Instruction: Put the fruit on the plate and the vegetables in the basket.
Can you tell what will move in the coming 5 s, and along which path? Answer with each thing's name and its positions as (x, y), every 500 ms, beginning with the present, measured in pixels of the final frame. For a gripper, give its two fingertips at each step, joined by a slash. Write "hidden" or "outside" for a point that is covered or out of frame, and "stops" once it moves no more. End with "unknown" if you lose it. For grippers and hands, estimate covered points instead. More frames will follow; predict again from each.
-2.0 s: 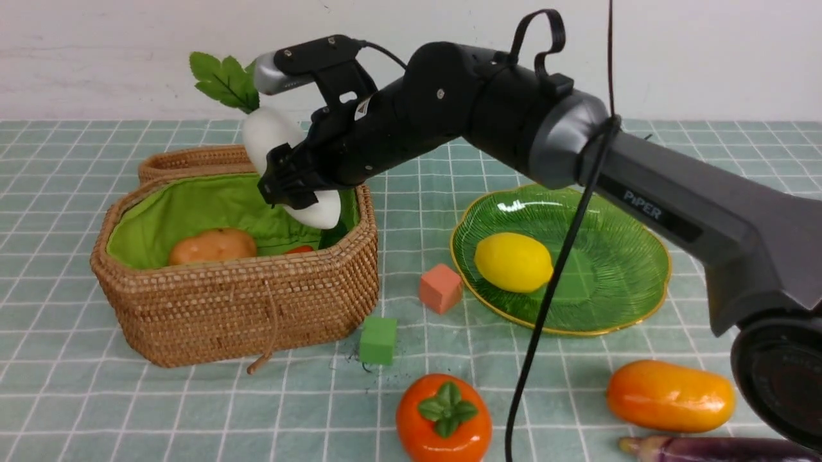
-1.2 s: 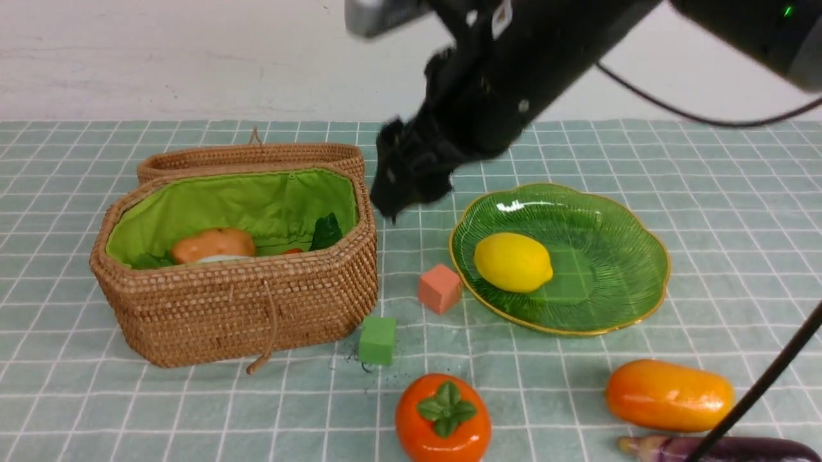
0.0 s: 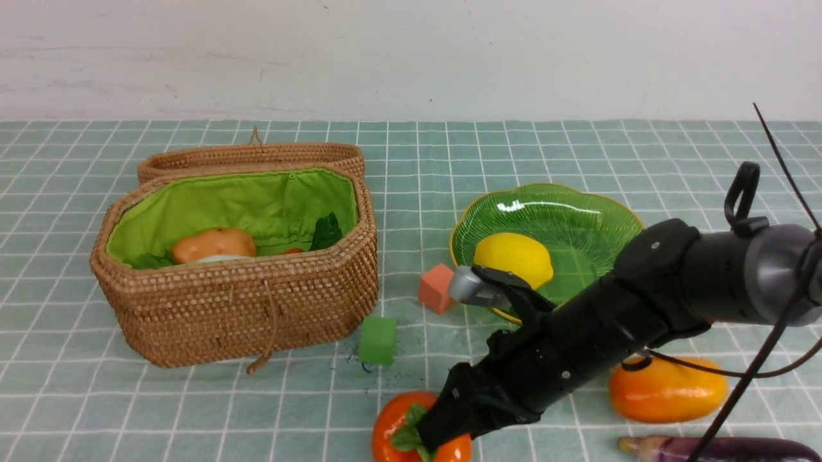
orange-red persimmon: (421, 436) (432, 409) (529, 264) (542, 257) (548, 267) (560, 274) (574, 272) (580, 269) (574, 271) stops
yellow lemon: (514, 262) (514, 262) hidden (511, 243) (536, 215) stops
orange mango: (668, 389) (673, 398) (672, 395) (672, 395) (672, 395) (672, 395) (672, 395) (673, 396) (680, 392) (695, 379) (723, 355)
robot's right gripper: (422, 436)/(452, 430) (433, 406)/(463, 399) (552, 230)/(585, 232) (542, 257)/(574, 261) (544, 262)/(578, 264) (602, 277)/(653, 257) (703, 410)/(721, 352) (664, 430)/(658, 365) (664, 431)/(657, 372) (676, 334)/(676, 334) (639, 247)/(639, 247)

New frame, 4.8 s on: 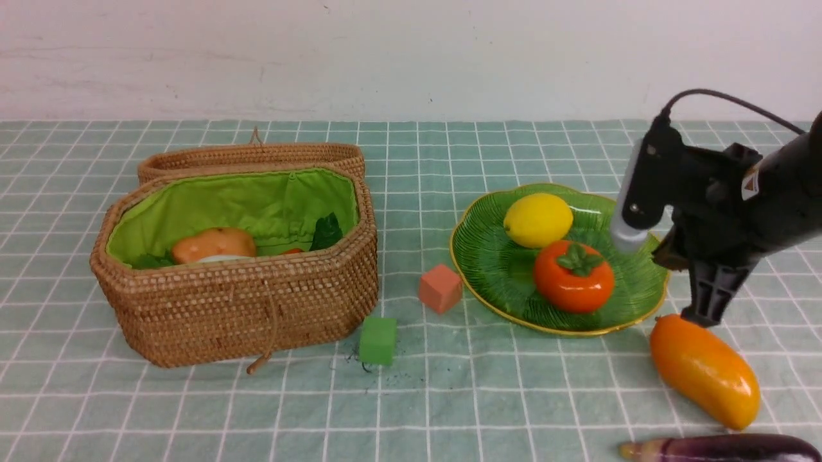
orange mango: (704, 371) (753, 331) (783, 312) (773, 317) (772, 320) (699, 254) (596, 238) (577, 246) (561, 249) (540, 242) (526, 236)
robot's right gripper: (660, 259)/(660, 259) (612, 269)/(612, 269) (626, 248)/(627, 246) (748, 277)/(803, 252) (731, 331)/(774, 308) (718, 264)/(764, 244) (549, 256)/(582, 228) (536, 261)/(571, 236) (531, 263)/(568, 238) (510, 247)/(548, 216) (492, 259)/(530, 223)

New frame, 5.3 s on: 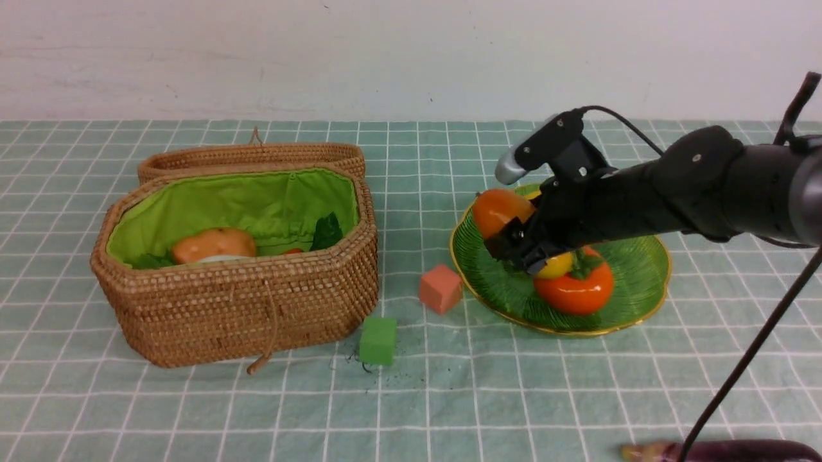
orange mango: (524, 234) (513, 243) (502, 253) stops
purple eggplant: (727, 456) (727, 456) (727, 456) (727, 456) (729, 441) (731, 419) (733, 398) (569, 335) (404, 273) (239, 210) (272, 234)
robot's right gripper: (490, 249)/(528, 214) (523, 214)/(567, 191) (626, 250)/(646, 209) (762, 437)/(759, 373) outside/(730, 418) outside (707, 425)/(708, 388) (543, 208)/(556, 176) (262, 200)/(277, 165) (227, 237)/(241, 196) (223, 194)/(253, 142)

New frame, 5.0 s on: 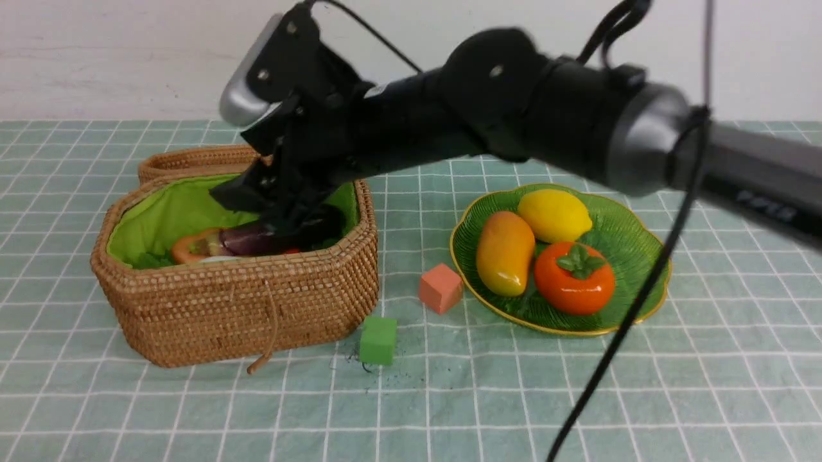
robot's right gripper: (223, 194)/(253, 142) (532, 150)/(532, 150) (777, 228)/(778, 228) (747, 401)/(748, 400) (713, 389)/(714, 389) (722, 385)/(724, 384) outside outside outside stops

